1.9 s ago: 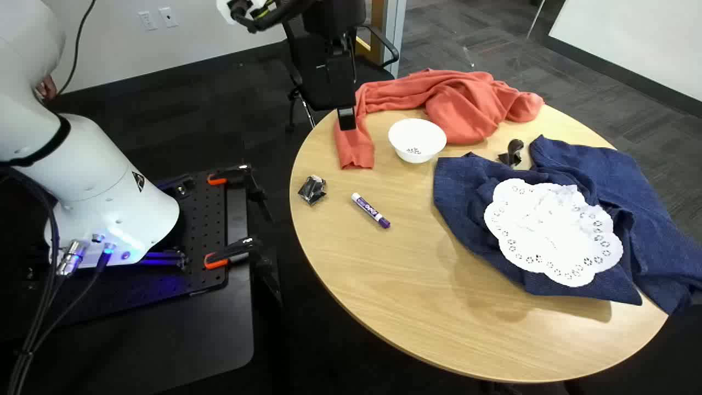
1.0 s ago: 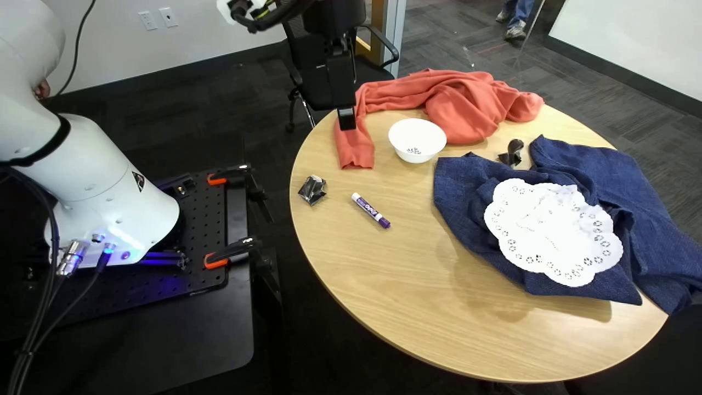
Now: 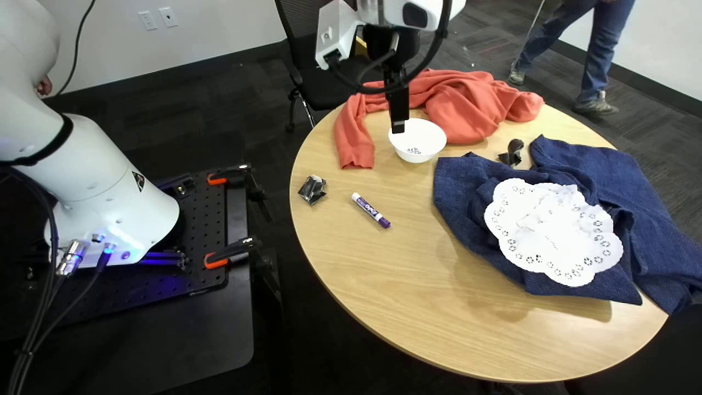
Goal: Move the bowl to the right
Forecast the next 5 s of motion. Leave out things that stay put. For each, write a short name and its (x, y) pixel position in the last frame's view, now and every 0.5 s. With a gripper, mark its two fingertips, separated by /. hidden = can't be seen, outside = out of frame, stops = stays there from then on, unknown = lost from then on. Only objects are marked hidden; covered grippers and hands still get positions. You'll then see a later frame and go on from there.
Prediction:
gripper: (400, 131)/(393, 100) (417, 143)/(411, 114) (417, 156)/(413, 127) (415, 159)/(412, 130) (412, 167)/(410, 138) (415, 172)/(414, 144) (415, 175)/(414, 147) (414, 175)/(414, 147) (413, 169)/(412, 152) (414, 160)/(414, 158) (421, 166)/(421, 164)

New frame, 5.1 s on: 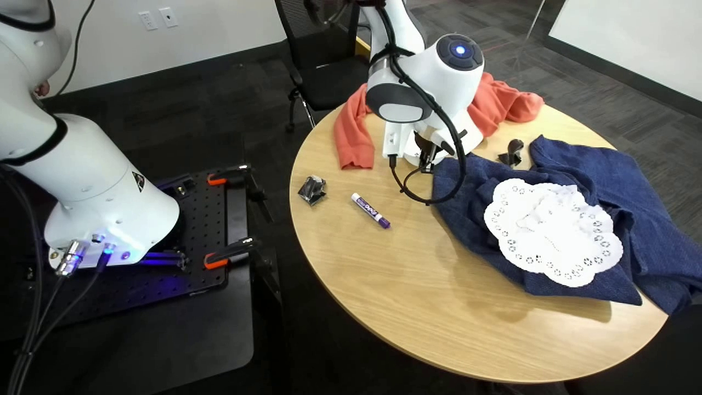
white bowl: (424, 145) (429, 146) (444, 163) (444, 183) (443, 202) (453, 224) (465, 246) (473, 265) (472, 269) (473, 274) (473, 275)
gripper: (423, 168)/(423, 165) (425, 179)/(425, 176) (419, 191)/(421, 188) (411, 219)/(413, 216) (409, 225)/(411, 222) (420, 271)/(423, 269) (429, 289)/(432, 287) (434, 287)/(438, 284) (432, 292)/(436, 289) (429, 300)/(446, 289) (424, 304)/(465, 276)

